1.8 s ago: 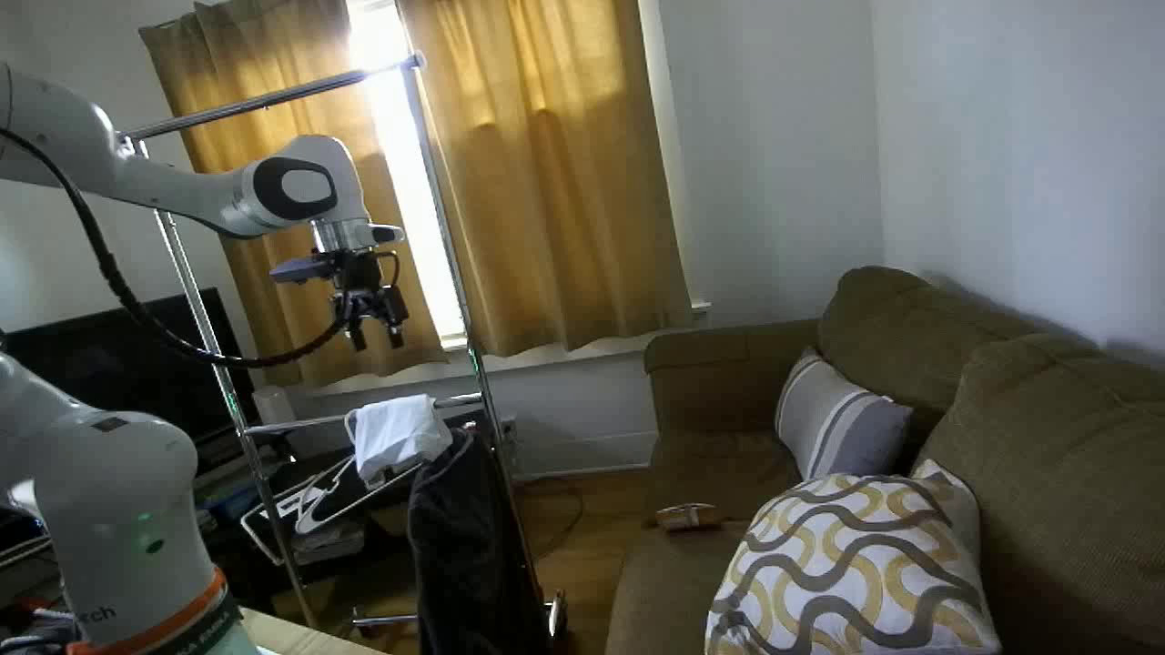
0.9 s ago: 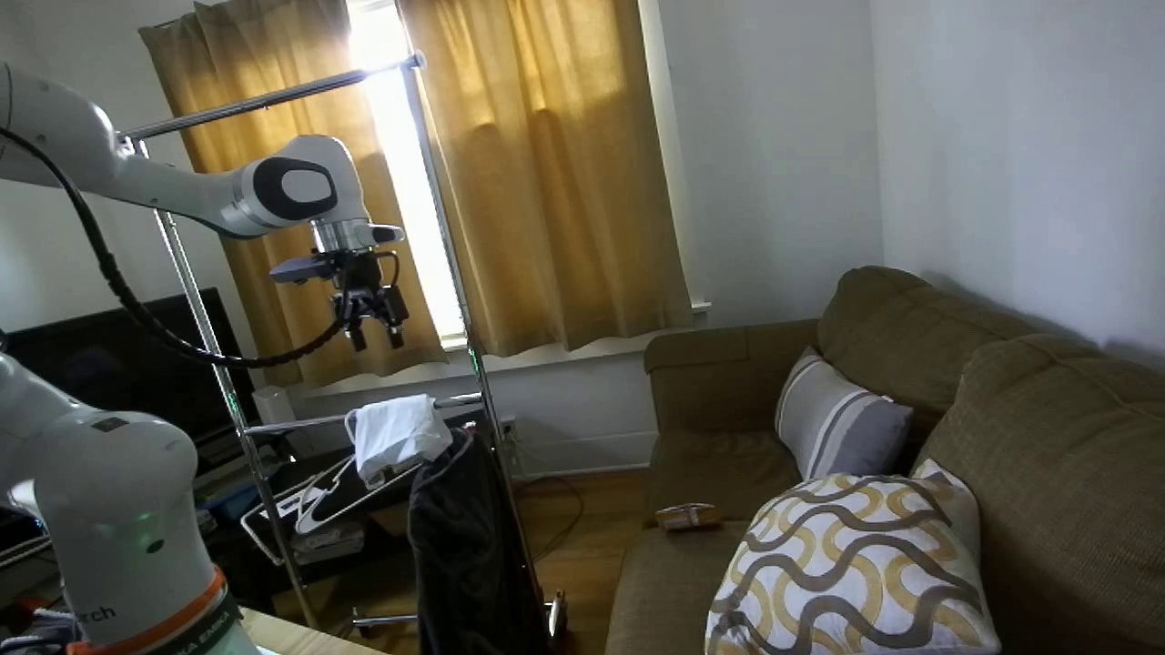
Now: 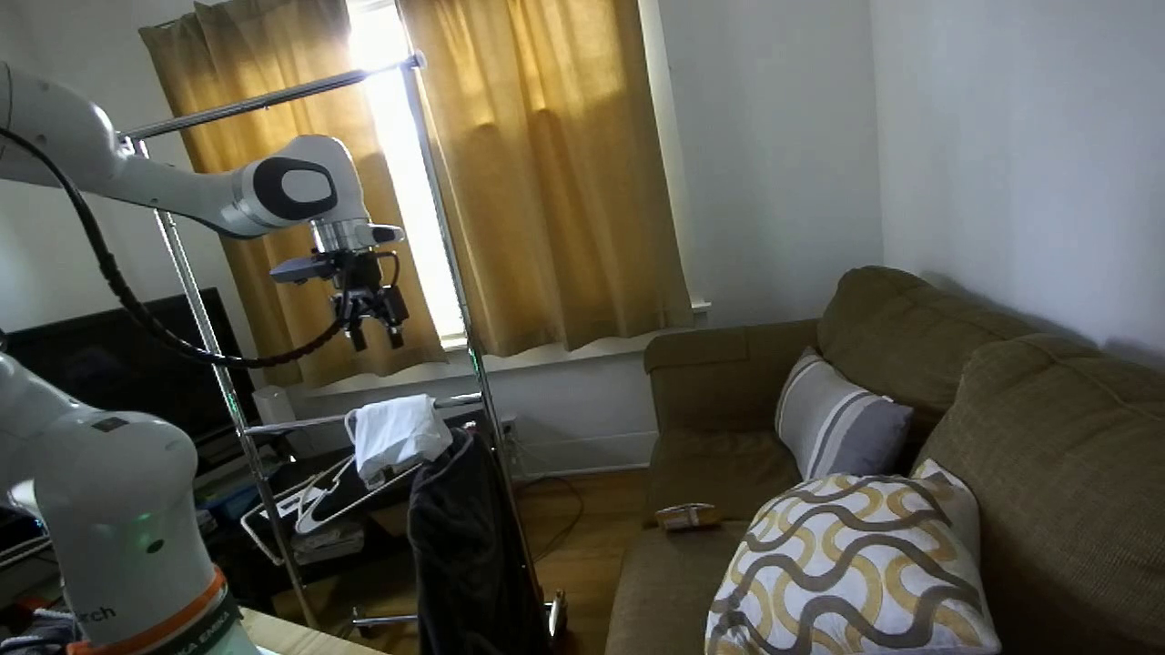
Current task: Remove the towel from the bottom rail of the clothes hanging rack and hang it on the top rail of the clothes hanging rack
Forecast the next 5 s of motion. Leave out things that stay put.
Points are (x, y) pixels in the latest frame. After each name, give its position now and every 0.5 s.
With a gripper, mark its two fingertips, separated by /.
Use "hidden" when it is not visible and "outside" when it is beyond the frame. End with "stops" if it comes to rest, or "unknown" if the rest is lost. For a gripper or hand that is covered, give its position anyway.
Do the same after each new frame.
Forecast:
gripper: (399, 347)/(365, 350) (399, 347)/(365, 350) (399, 347)/(365, 350) (403, 358)/(367, 361) (419, 375)/(380, 381) (426, 395)/(386, 403) (429, 394)/(389, 402) (432, 413)/(392, 417) (432, 424)/(394, 428) (424, 434)/(410, 435) (419, 432)/(417, 433)

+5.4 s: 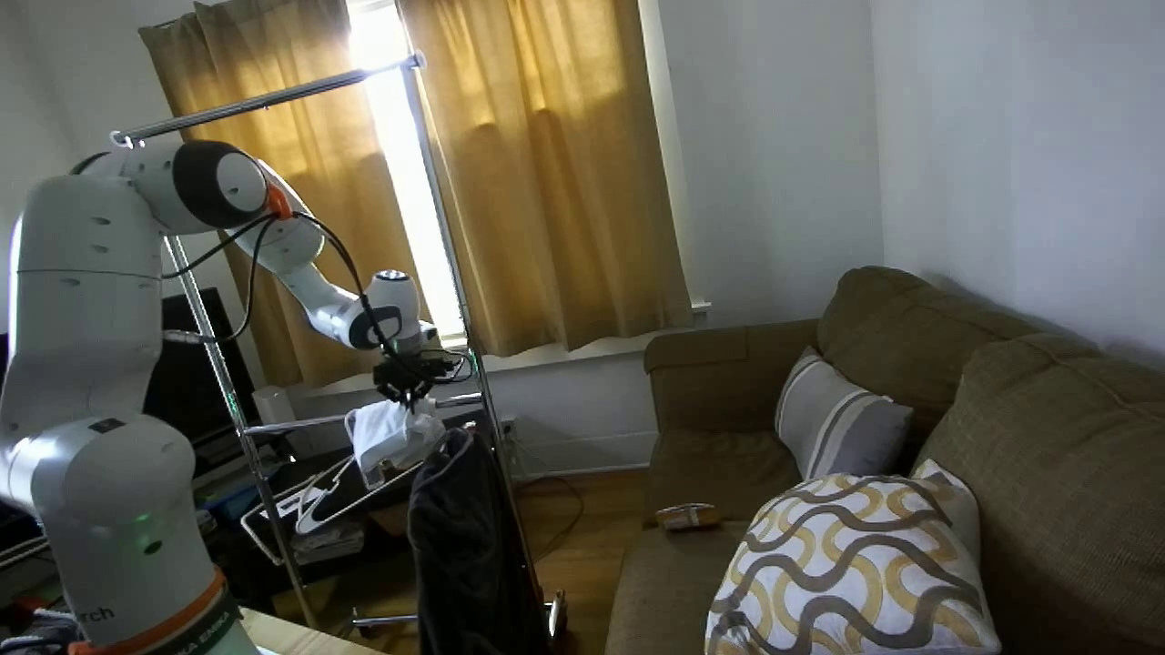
white towel: (397, 435) (400, 418) (404, 390) (404, 373) (400, 357) (394, 337) (387, 316) (378, 286) (369, 256) (360, 227) (352, 200)
gripper: (413, 412)/(411, 412) (401, 378)/(399, 378) (394, 344)/(392, 345) (380, 317)/(378, 318) (385, 319)/(383, 320) (383, 293)/(381, 294) (364, 256)/(362, 257) (349, 212)/(347, 213) (336, 173)/(334, 174) (337, 172)/(336, 173) (326, 143)/(324, 144)

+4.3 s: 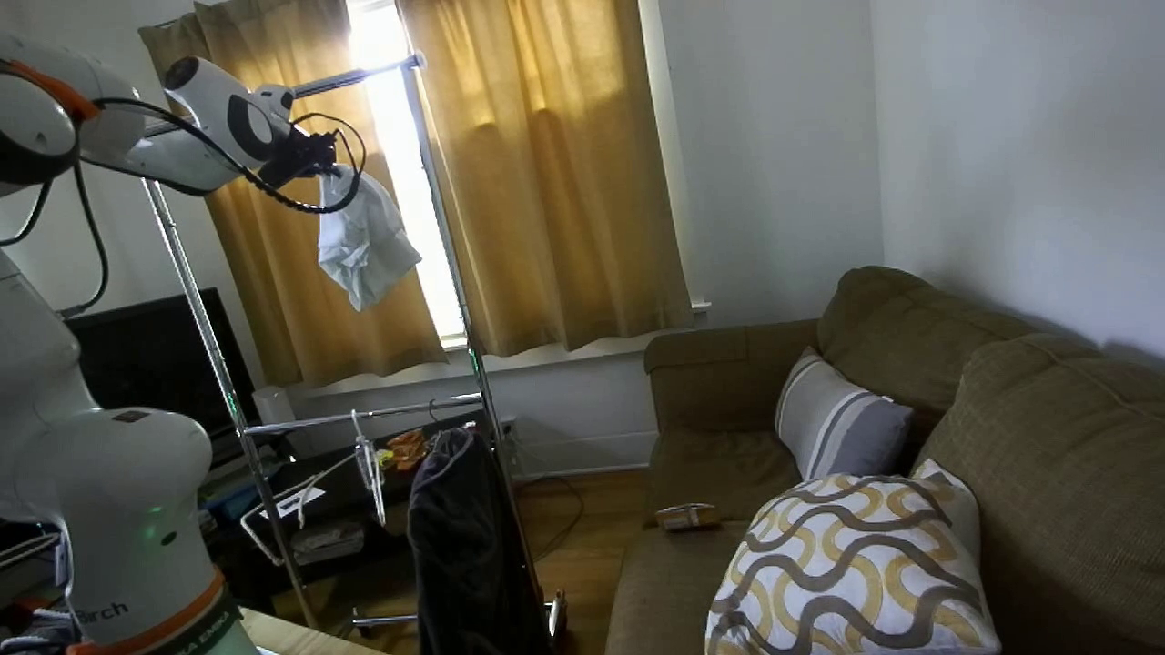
white towel: (364, 240) (356, 213) (347, 186) (336, 162) (323, 142) (310, 127) (320, 127) (319, 107) (321, 96) stops
gripper: (338, 174)/(336, 175) (330, 157)/(328, 158) (319, 119)/(317, 121) (300, 80)/(299, 81) (289, 61)/(288, 63) (292, 45)/(291, 47) (300, 50)/(300, 52) (306, 24)/(306, 26) (320, 23)/(319, 25) (333, 36)/(332, 38) (337, 39)/(337, 40)

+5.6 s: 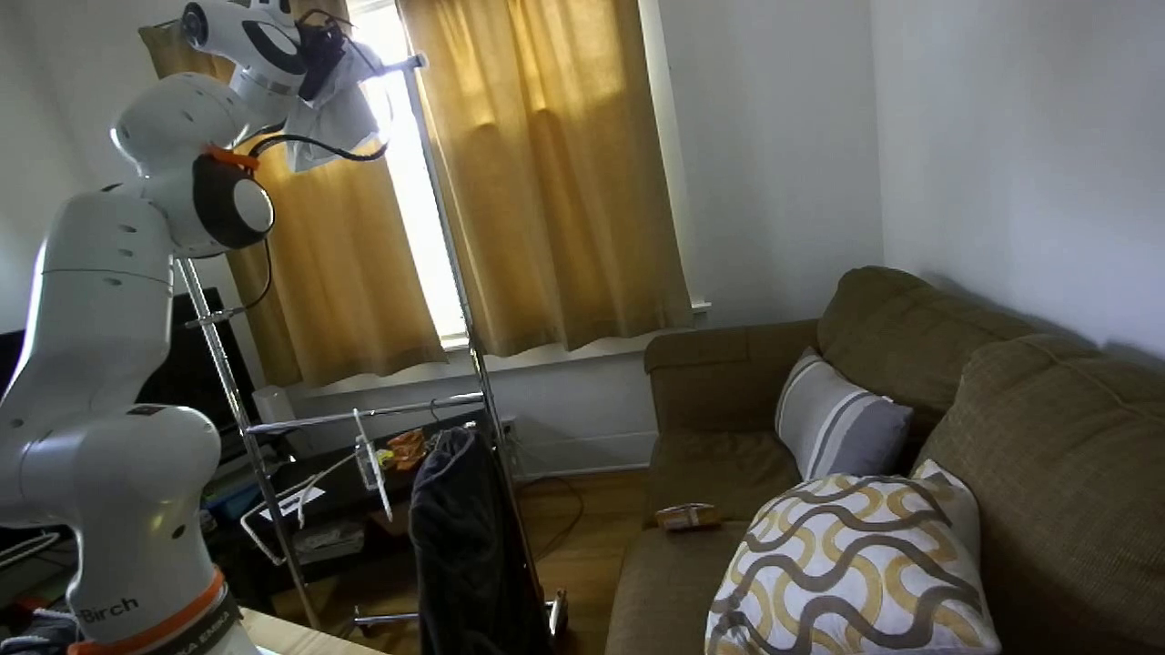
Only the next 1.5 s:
gripper: (351, 47)/(350, 48) (367, 63)/(366, 65) (375, 58)/(364, 70) (370, 42)/(349, 63)

